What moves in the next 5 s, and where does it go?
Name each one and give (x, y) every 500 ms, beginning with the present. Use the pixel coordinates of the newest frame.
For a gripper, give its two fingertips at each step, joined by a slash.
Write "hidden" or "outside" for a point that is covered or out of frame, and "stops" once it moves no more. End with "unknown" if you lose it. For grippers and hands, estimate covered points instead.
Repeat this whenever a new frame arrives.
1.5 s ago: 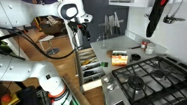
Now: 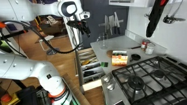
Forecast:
gripper: (89, 37)/(84, 35) (91, 28)/(84, 29) (92, 28)/(85, 29) (92, 28)/(85, 29) (93, 27)/(86, 28) (100, 17)/(92, 21) (103, 14)/(96, 20) (105, 11)/(98, 17) (113, 1)/(108, 9) outside/(116, 5) outside/(118, 8)

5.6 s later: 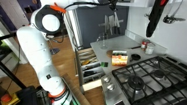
gripper: (123, 1)/(118, 10) (124, 2)/(119, 11) (124, 1)/(119, 10) (118, 10)/(113, 18) outside/(114, 8) outside/(116, 8) outside/(119, 9) (123, 1)/(119, 11) (123, 2)/(119, 11) (121, 3)/(117, 11) (120, 4)/(117, 11)

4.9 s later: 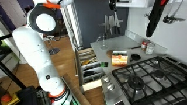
white cabinet door with metal handle: (127, 3) (127, 3) (127, 3) (127, 4) (126, 4) (125, 4) (124, 4) stops
gripper: (120, 3)/(117, 11) (120, 5)/(117, 12) (121, 6)/(117, 13) (122, 6)/(116, 14) (121, 6)/(115, 14) (121, 7)/(115, 14) (120, 7)/(115, 15) (120, 7)/(116, 16) (120, 8)/(117, 17) (121, 8)/(118, 18) (121, 8)/(118, 18)

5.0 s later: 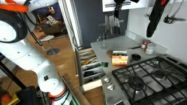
gripper: (121, 8)/(118, 18) (121, 8)/(117, 19) (125, 7)/(121, 18) (126, 6)/(122, 18) outside/(124, 13) outside/(123, 10) outside/(121, 7) outside/(113, 12) (115, 2)/(107, 14) (99, 7)/(87, 15) (97, 8)/(85, 15)

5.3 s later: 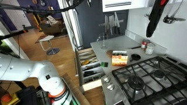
gripper: (90, 7)/(79, 14) (82, 5)/(71, 11) (82, 5)/(72, 12) (76, 3)/(67, 9) (77, 2)/(70, 9) (81, 2)/(75, 8) (82, 1)/(75, 7) outside/(80, 5) outside/(88, 2) outside/(93, 1) outside/(93, 1)

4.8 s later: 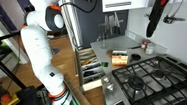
gripper: outside/(93, 1) outside/(97, 1) outside outside/(111, 0) outside/(115, 2) outside/(117, 2) outside/(119, 3) outside/(121, 5) outside/(122, 5) outside/(124, 5) outside/(126, 6)

